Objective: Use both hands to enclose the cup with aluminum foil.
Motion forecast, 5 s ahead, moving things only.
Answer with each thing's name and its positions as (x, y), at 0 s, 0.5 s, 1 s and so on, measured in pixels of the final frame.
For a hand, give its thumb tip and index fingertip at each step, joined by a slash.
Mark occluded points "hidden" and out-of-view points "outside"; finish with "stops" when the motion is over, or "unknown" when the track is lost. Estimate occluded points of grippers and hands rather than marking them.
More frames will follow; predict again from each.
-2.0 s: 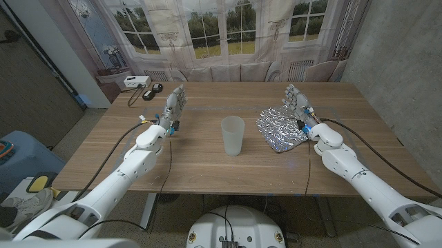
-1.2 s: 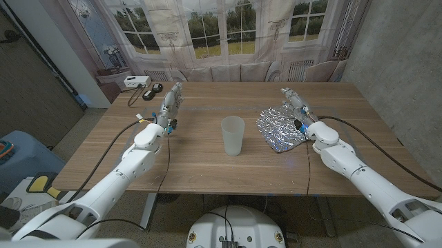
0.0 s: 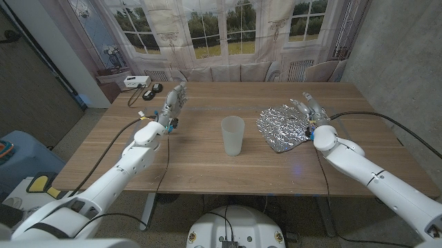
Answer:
crinkled aluminum foil sheet: (285, 128) (285, 128) (285, 128) (285, 128) (285, 128) (285, 128) (288, 129) (290, 128) (287, 125) (289, 119) (295, 112)
left robot hand: (178, 92)/(184, 82) (181, 91)/(187, 82) (182, 90)/(188, 81) (183, 90)/(189, 81) (183, 90)/(189, 81) (183, 90)/(189, 81) (183, 90)/(189, 81) (183, 90)/(189, 81) (184, 90)/(190, 81) stops
right robot hand: (290, 100)/(304, 93) (299, 108)/(311, 98) (303, 114)/(316, 104) (304, 122)/(318, 110) (303, 125)/(318, 114) (303, 128)/(313, 122) (304, 129)/(312, 123) (305, 129)/(310, 124) (305, 126)/(309, 121) (308, 123)/(311, 117) (316, 119)/(320, 114)

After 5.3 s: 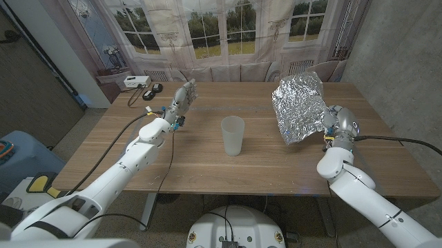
crinkled aluminum foil sheet: (300, 107) (297, 105) (285, 105) (268, 107) (252, 110) (241, 112) (231, 115) (225, 120) (225, 121) (226, 123) (232, 124)
left robot hand: (187, 89)/(194, 79) (190, 87)/(197, 77) (191, 86)/(199, 75) (191, 87)/(198, 76) (189, 90)/(197, 78) (186, 90)/(194, 79) (183, 90)/(191, 79) (186, 89)/(192, 79) (195, 85)/(198, 74) (207, 81)/(204, 67) (212, 83)/(212, 68)
right robot hand: (321, 117)/(325, 112) (320, 113)/(323, 108) (310, 110)/(313, 104) (296, 107)/(298, 102) (280, 103)/(282, 99) (267, 101)/(269, 96) (253, 101)/(258, 96) (245, 102)/(250, 98) (244, 104)/(248, 99) (245, 105)/(247, 101) (248, 107)/(251, 101)

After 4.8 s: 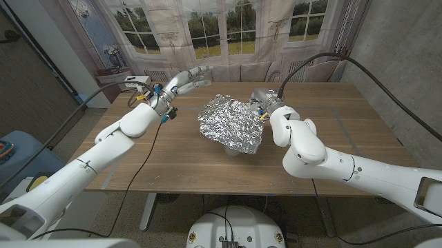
crinkled aluminum foil sheet: (231, 124) (233, 124) (232, 123) (232, 123) (232, 123) (231, 122) (234, 122) (235, 131) stops
left robot hand: (210, 82)/(210, 68) (214, 83)/(215, 68) (218, 87)/(221, 73) (223, 94)/(225, 80) (227, 103)/(230, 90) (228, 111)/(232, 95) (226, 122)/(233, 100) (230, 140)/(232, 114) (230, 144)/(229, 119) (230, 142)/(231, 116) (231, 141)/(229, 116)
right robot hand: (247, 106)/(251, 101) (249, 109)/(251, 101) (251, 111)/(252, 103) (249, 113)/(248, 104) (240, 115)/(241, 104) (235, 122)/(239, 107) (236, 126)/(239, 108) (239, 130)/(239, 110) (235, 137)/(238, 115) (235, 139)/(240, 119) (234, 136)/(241, 118)

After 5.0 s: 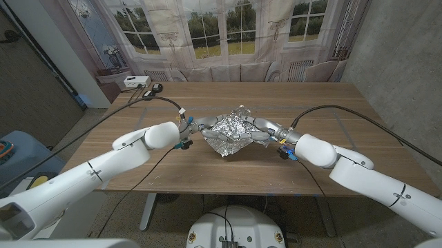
right robot hand: (234, 136)/(241, 118) (232, 133)/(238, 115) (231, 133)/(236, 114) (231, 132)/(236, 114) (232, 132)/(237, 114) (233, 132)/(238, 114) (232, 133)/(239, 114) (233, 133)/(236, 108) (232, 132)/(234, 104) stops

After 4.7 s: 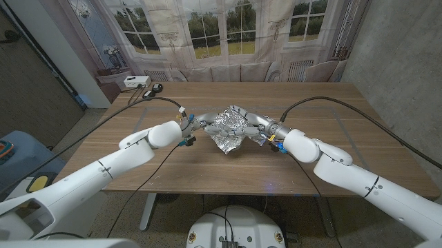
crinkled aluminum foil sheet: (233, 129) (234, 128) (235, 127) (235, 126) (235, 125) (233, 122) (233, 120) (233, 120) (233, 120) (233, 120) (234, 124)
left robot hand: (232, 134)/(227, 112) (232, 133)/(227, 112) (232, 132)/(227, 110) (231, 131)/(226, 109) (229, 129)/(226, 108) (225, 121)/(225, 101) (223, 118)/(226, 98) (223, 119)/(227, 98) (222, 118)/(226, 99) (221, 116)/(225, 100) (226, 112)/(224, 93)
right robot hand: (230, 132)/(231, 107) (231, 132)/(233, 107) (232, 131)/(235, 106) (233, 128)/(236, 105) (234, 123)/(238, 103) (238, 116)/(244, 99) (240, 113)/(249, 97) (242, 113)/(251, 96) (244, 111)/(253, 93) (247, 110)/(255, 90) (245, 108)/(254, 89)

